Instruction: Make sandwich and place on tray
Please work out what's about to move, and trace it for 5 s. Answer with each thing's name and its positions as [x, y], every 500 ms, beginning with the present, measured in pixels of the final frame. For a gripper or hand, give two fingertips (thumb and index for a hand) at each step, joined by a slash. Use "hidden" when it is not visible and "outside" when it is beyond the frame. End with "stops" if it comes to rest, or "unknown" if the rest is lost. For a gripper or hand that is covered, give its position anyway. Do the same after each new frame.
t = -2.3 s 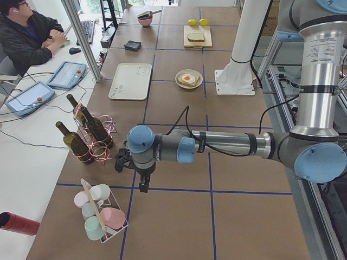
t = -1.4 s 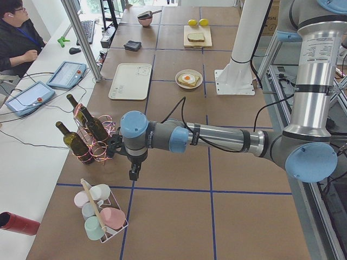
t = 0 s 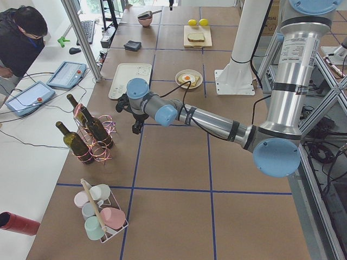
human hand on the left: [10, 71]/[12, 75] [14, 67]/[16, 71] [18, 63]/[21, 67] [21, 61]/[23, 65] [18, 63]/[21, 67] [16, 64]/[19, 68] [18, 64]/[21, 68] [19, 64]/[22, 67] [20, 64]/[23, 68] [21, 65]/[24, 69] [22, 66]/[24, 70]
robot's left gripper: [140, 131]/[147, 117] [147, 115]/[151, 101] [155, 104]/[156, 90] [158, 97]/[159, 84] [162, 94]/[162, 82] stops
robot's right gripper: [173, 10]/[172, 7] [180, 17]/[180, 14] [185, 22]/[185, 19] [191, 28]/[191, 25] [195, 32]/[194, 29] [197, 34]/[196, 32] [197, 34]/[197, 33] [197, 34]/[197, 33] [197, 34]/[197, 34] [198, 34]/[198, 33] [195, 32]/[195, 32]

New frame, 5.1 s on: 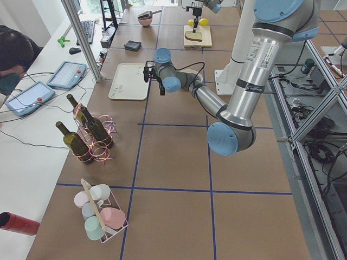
plain bread slice: [194, 36] [190, 46] [186, 55] [187, 63] [189, 70] hidden hidden hidden hidden hidden hidden
human hand on the left: [22, 67]/[24, 70] [22, 67]/[24, 70] [22, 67]/[24, 70] [22, 67]/[24, 70] [22, 67]/[24, 70] [22, 67]/[24, 70] [22, 67]/[24, 70] [22, 67]/[24, 70] [22, 67]/[25, 70] [24, 66]/[28, 68] [27, 61]/[31, 63]
robot's left gripper: [162, 94]/[162, 82] [163, 94]/[163, 81] [168, 92]/[167, 79] [169, 92]/[167, 79] [169, 91]/[167, 79] [168, 91]/[167, 78] [169, 89]/[168, 77] [177, 89]/[177, 79] [186, 90]/[186, 83] [188, 90]/[188, 86] [188, 89]/[188, 87]
robot's right gripper: [195, 33]/[195, 33] [188, 38]/[188, 39] [185, 50]/[185, 50] [190, 65]/[190, 65] [190, 69]/[191, 69] [189, 71]/[189, 71] [187, 71]/[187, 69] [182, 62]/[184, 60] [178, 55]/[181, 53] stops

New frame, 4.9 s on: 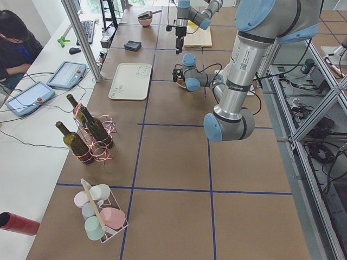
plain bread slice: hidden hidden hidden hidden hidden [159, 69] [149, 70] [132, 73] [125, 79] stops
round white plate: [189, 79] [189, 79] [189, 79] hidden hidden [162, 71] [151, 72] [133, 75] [127, 81] stops
bread slice with fried egg: [188, 80] [188, 80] [188, 80] hidden hidden hidden hidden [133, 76] [126, 82] stops
human hand on the left: [27, 64]/[30, 66] [28, 46]/[32, 49] [34, 34]/[38, 38] [38, 29]/[42, 33] [38, 27]/[43, 31] [37, 25]/[41, 30] [38, 26]/[42, 31] [41, 27]/[45, 32] [38, 25]/[42, 30] [41, 27]/[46, 32] [43, 29]/[49, 33]
human hand on the right: outside [35, 52]/[37, 56] [38, 48]/[38, 53] [39, 46]/[39, 51] stops
robot's left gripper: [188, 89]/[188, 87] [188, 89]/[188, 87] [189, 89]/[189, 88] [188, 86]/[188, 85] [184, 80]/[184, 79] [177, 78]/[176, 78] [159, 79]/[159, 78] [144, 81]/[144, 81] [138, 87]/[138, 86] [139, 87]/[137, 85] [144, 87]/[141, 81]
robot's right gripper: [178, 54]/[180, 52] [178, 54]/[180, 52] [178, 53]/[180, 52] [176, 49]/[179, 47] [177, 45]/[179, 42] [177, 40]/[178, 36] [177, 32]/[177, 27] stops

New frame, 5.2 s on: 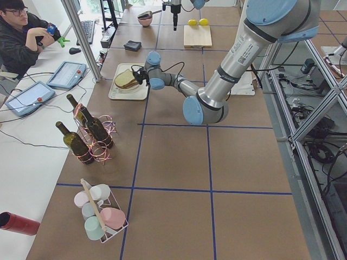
small green plastic tool: [63, 41] [63, 41] [63, 41] [63, 41] [63, 41] [63, 41] [62, 40] [60, 39] [52, 34] [43, 30] [35, 25]
human hand on the left: [44, 30]/[50, 34] [46, 30]/[52, 33] [47, 30]/[53, 31] [45, 30]/[51, 31] [41, 30]/[46, 33] [38, 31]/[41, 35] [46, 33]/[49, 37] [56, 35]/[61, 39] [51, 32]/[56, 35] [44, 27]/[50, 30] [37, 22]/[44, 25]
human hand on the right: [40, 45]/[39, 51] [40, 45]/[39, 51] [40, 45]/[39, 51] outside outside outside outside [45, 40]/[50, 41] outside outside outside
robot's left gripper: [147, 86]/[143, 80] [156, 84]/[152, 77] [151, 89]/[150, 78] [142, 109]/[145, 97] [140, 149]/[146, 134] [148, 181]/[154, 163] [149, 184]/[154, 165] [148, 187]/[153, 168] [152, 192]/[156, 173] stops
robot's right gripper: [176, 30]/[176, 25] [175, 26]/[175, 20] [173, 14]/[171, 8] [175, 4]/[174, 0] stops

